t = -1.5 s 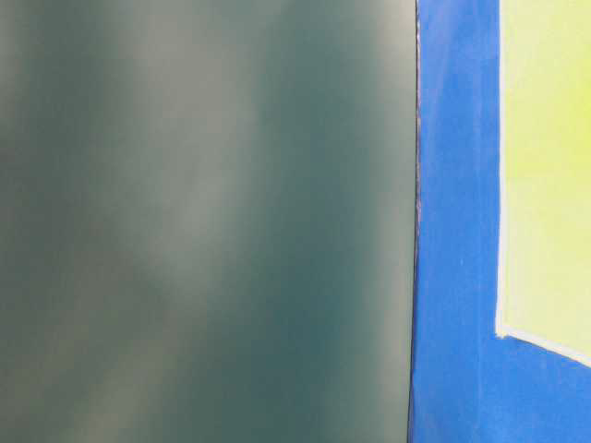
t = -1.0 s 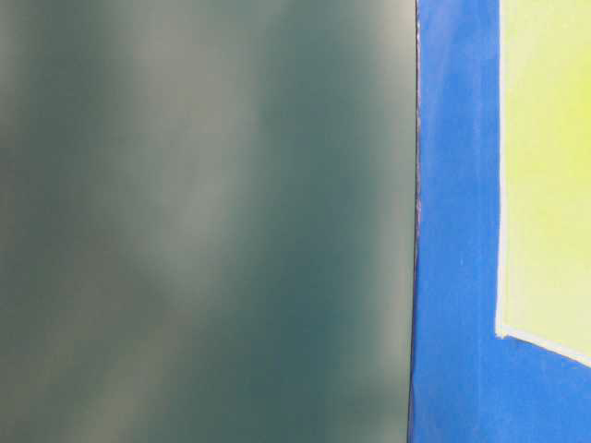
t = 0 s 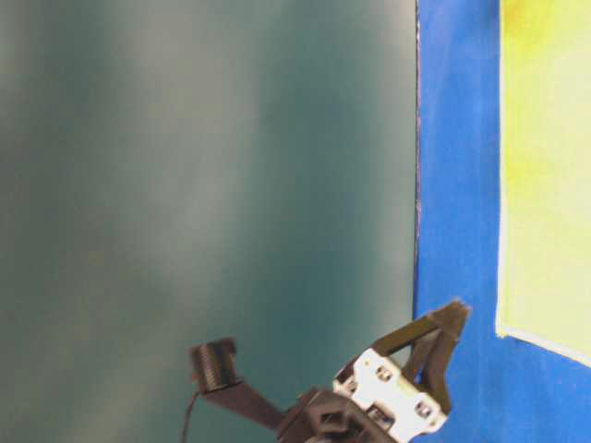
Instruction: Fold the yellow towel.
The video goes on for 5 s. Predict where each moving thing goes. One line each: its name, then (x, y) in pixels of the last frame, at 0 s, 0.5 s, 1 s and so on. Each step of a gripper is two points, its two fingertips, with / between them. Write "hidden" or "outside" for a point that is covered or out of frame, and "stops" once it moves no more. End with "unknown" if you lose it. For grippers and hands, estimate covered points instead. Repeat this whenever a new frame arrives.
yellow towel: (547, 175) (543, 177) (540, 179) (544, 178) (556, 173) (573, 180) hidden hidden hidden hidden hidden
left gripper: (459, 302)/(467, 309) (464, 303)/(471, 310) (468, 303)/(475, 310) (489, 316)/(497, 323) (534, 344)/(544, 353) (580, 378)/(589, 388) outside outside (568, 352)/(582, 366) (517, 310)/(558, 330) (558, 323)/(576, 339)

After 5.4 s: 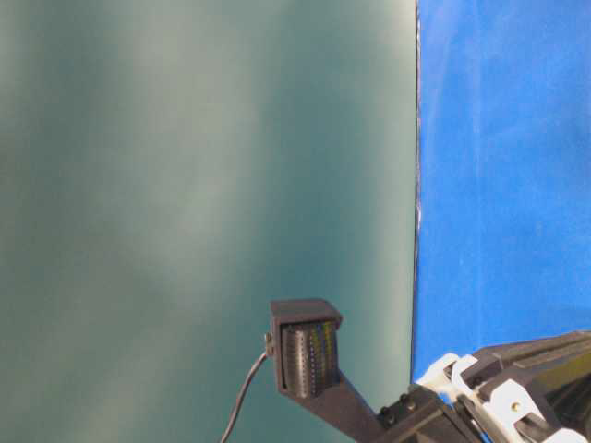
yellow towel: hidden hidden hidden (470, 171) (464, 71) (457, 51) (443, 25) hidden hidden (528, 104) (531, 119)
left gripper: (589, 333)/(589, 347) (500, 330)/(504, 344) (411, 327)/(417, 341) (360, 250)/(370, 262) (366, 69)/(378, 75) (356, 0)/(370, 0) outside outside outside (540, 129)/(551, 139) (451, 190)/(466, 211)
right gripper: outside outside outside outside (316, 48)/(319, 54) (328, 92)/(331, 98) outside outside outside (397, 142)/(394, 149) (362, 120)/(359, 127)

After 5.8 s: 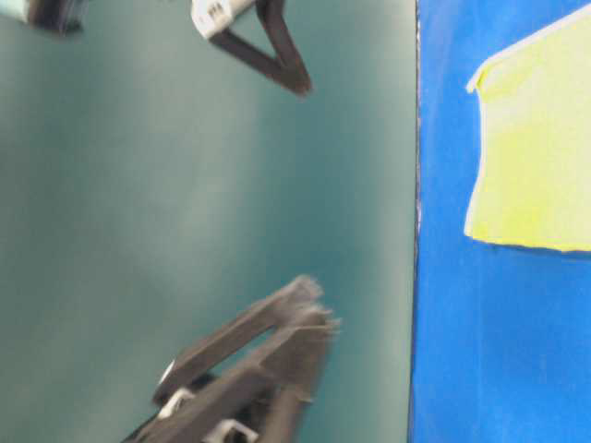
yellow towel: (536, 143) (536, 143) (536, 143) (537, 142) (538, 142) (537, 141) (533, 141) (508, 136) (501, 129) (523, 123) (553, 113)
left gripper: (312, 282)/(334, 322) (275, 330)/(287, 353) (276, 317)/(288, 337) (359, 277)/(370, 292) (442, 237)/(451, 247) (487, 212)/(495, 218) (480, 208)/(486, 213) (424, 198)/(431, 202) (419, 194)/(427, 200) (486, 200)/(495, 207) (584, 204)/(589, 207)
right gripper: (308, 88)/(306, 93) (300, 4)/(294, 9) (299, 4)/(294, 9) (377, 36)/(372, 42) (454, 68)/(451, 75) (497, 84)/(494, 92) (491, 78)/(489, 86) (427, 71)/(424, 79) (420, 47)/(416, 55) (482, 11)/(477, 18) (565, 0)/(560, 2)

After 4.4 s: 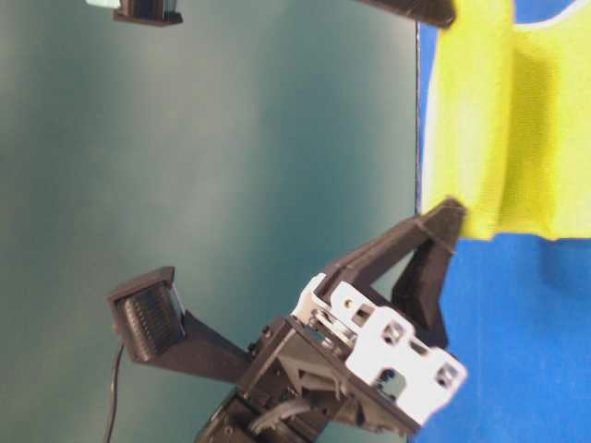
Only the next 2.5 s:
yellow towel: (513, 126) (552, 113) stops
left gripper: (452, 200)/(463, 209) (584, 200)/(589, 203) (586, 212)/(589, 231) (498, 237)/(513, 273) (373, 264)/(406, 293) outside
right gripper: (453, 15)/(449, 24) (565, 0)/(560, 2) outside outside outside outside

